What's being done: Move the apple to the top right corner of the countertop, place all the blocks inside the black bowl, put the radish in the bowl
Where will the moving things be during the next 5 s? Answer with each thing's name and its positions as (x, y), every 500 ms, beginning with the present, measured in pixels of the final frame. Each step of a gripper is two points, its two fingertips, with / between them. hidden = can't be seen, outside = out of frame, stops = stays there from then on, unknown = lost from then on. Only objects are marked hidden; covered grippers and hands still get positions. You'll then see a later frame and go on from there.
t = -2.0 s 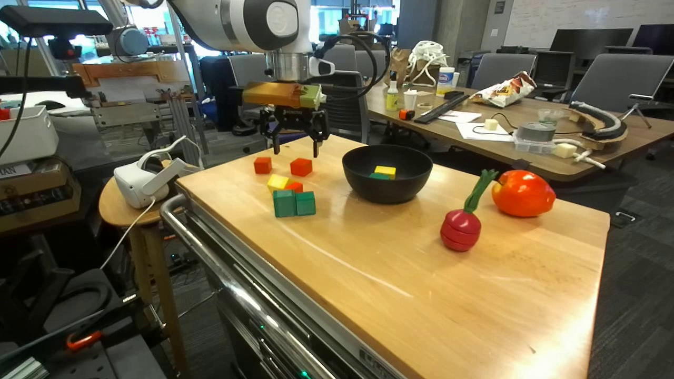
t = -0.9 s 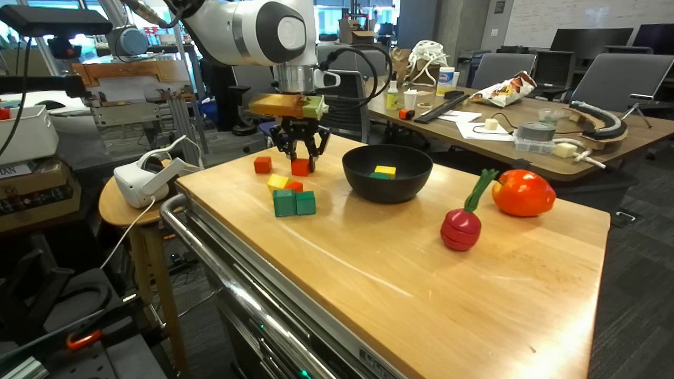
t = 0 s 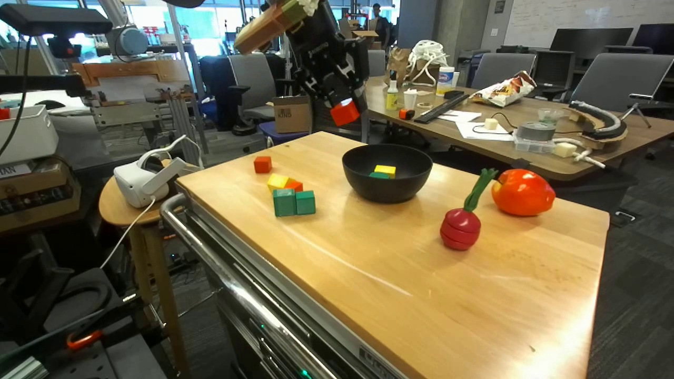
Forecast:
orange block: (344, 113) (379, 139) (382, 151) (382, 162) stops
orange block: (262, 165) (262, 165) (262, 165) (262, 165) (262, 165) (262, 165) (262, 165) (278, 154) (305, 136) (331, 117) (365, 138)
gripper: (361, 113)/(343, 119) (396, 138)/(379, 141) (392, 148)/(362, 151) (335, 111)/(297, 122) (283, 123)/(245, 131) (280, 139)/(242, 145) (288, 154)/(251, 156) (286, 162)/(259, 163) (288, 164)/(274, 165) (339, 119)/(322, 124) (409, 154)/(390, 158)

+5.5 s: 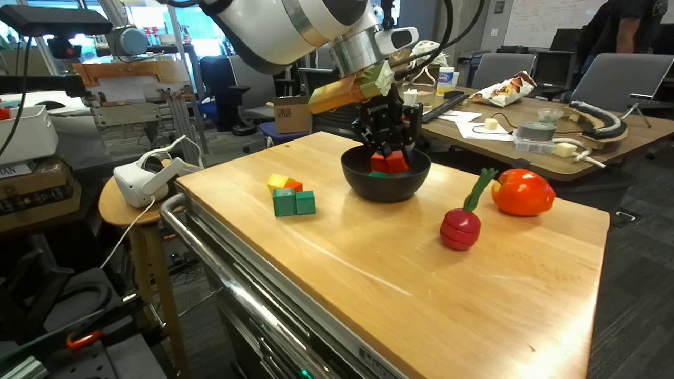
orange block: (397, 161) (400, 177) stops
yellow block: (278, 184) (278, 184) (278, 184) (278, 184) (278, 184) (278, 185) (281, 185) (303, 152) (335, 131) (366, 137) (391, 143)
gripper: (409, 164)/(392, 166) (393, 152)/(355, 158) (333, 125)/(291, 138) (296, 141)/(255, 149) (294, 158)/(254, 164) (294, 180)/(258, 182) (294, 185)/(273, 186) (309, 167)/(288, 169) (363, 80)/(340, 93) (402, 102)/(381, 115) (397, 144)/(377, 152)

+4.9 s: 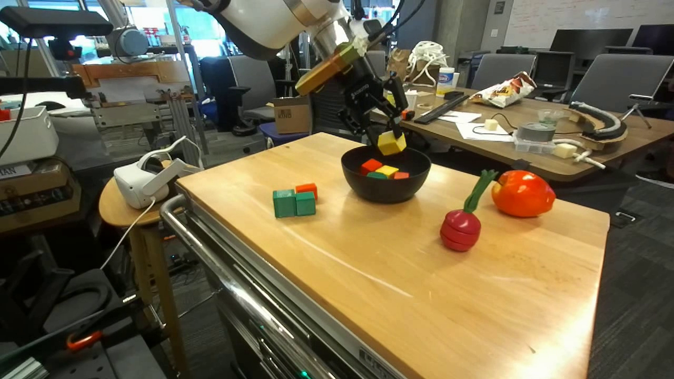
yellow block: (392, 142) (387, 152) (383, 160) stops
green block: (305, 203) (305, 203) (305, 203) (305, 203) (305, 203) (305, 203) (305, 203) (305, 203) (307, 204) (309, 202) (316, 166)
green block: (284, 203) (284, 203) (284, 203) (284, 203) (284, 203) (284, 203) (285, 205) (286, 207) (288, 210) (291, 214) (293, 215)
gripper: (399, 139)/(379, 148) (390, 147)/(361, 158) (374, 103)/(333, 125) (314, 142)/(270, 150) (309, 153)/(265, 160) (304, 181)/(259, 185) (327, 192)/(282, 201) (329, 198)/(284, 209) (331, 203)/(284, 215) (324, 212)/(299, 219) (329, 172)/(309, 181)

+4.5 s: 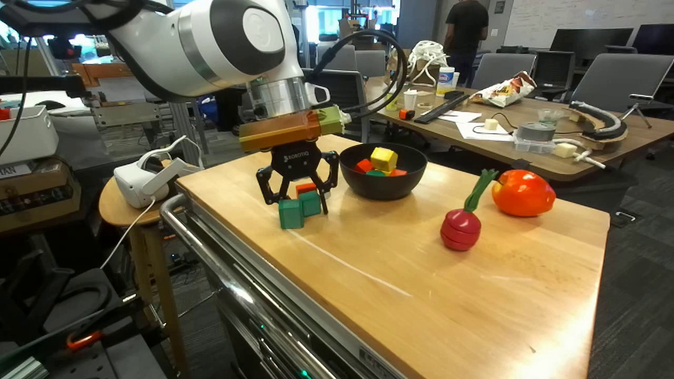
yellow block: (383, 160) (383, 160) (383, 160) (384, 160) (395, 159) stops
green block: (309, 204) (315, 172) (334, 80) (372, 121) (388, 149) hidden hidden hidden hidden hidden hidden
gripper: (324, 212)/(297, 219) (330, 178)/(309, 187) (351, 82)/(333, 97) (386, 127)/(369, 137) (399, 152)/(383, 159) (401, 146)/(366, 160) (367, 139)/(321, 157) (337, 155)/(291, 171) (338, 168)/(291, 183) (342, 192)/(292, 202) (339, 201)/(289, 208)

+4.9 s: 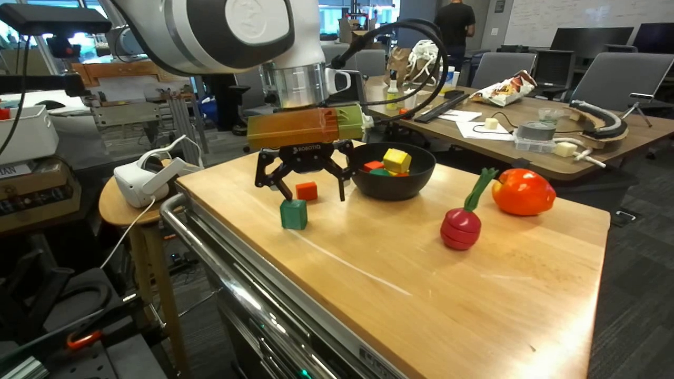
green block: (294, 215) (293, 221) (294, 222) (294, 222) (289, 223) (288, 223) (318, 184) (369, 144) (400, 147) (402, 153) (398, 167)
gripper: (339, 200)/(289, 207) (343, 198)/(289, 206) (337, 197)/(281, 205) (323, 191)/(269, 200) (307, 208)/(252, 214) (295, 229)/(269, 231) (323, 196)/(299, 199) (400, 122)/(378, 132) (414, 147)/(394, 155) (414, 152)/(394, 158) (412, 162)/(378, 170)

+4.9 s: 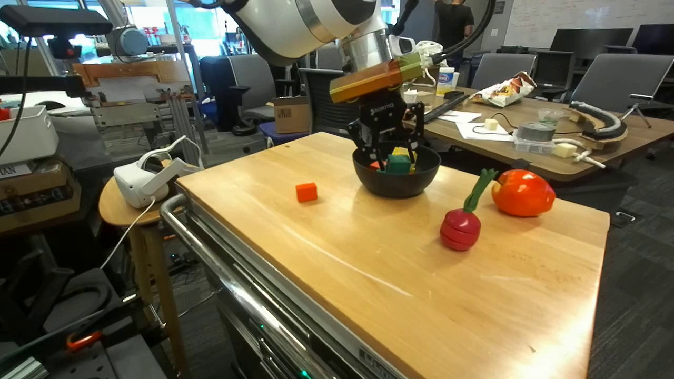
orange block: (306, 192) (306, 192) (306, 192) (306, 192) (306, 192) (308, 192) (313, 192) (314, 192) (315, 191) (324, 181) (364, 133)
gripper: (411, 163)/(384, 170) (405, 136)/(362, 151) (361, 132)/(322, 152) (324, 151)/(288, 172) (323, 165)/(285, 185) (321, 182)/(290, 196) (323, 188)/(300, 198) (333, 184)/(294, 201) (331, 193)/(306, 204) (334, 187)/(316, 195) (377, 134)/(356, 145)

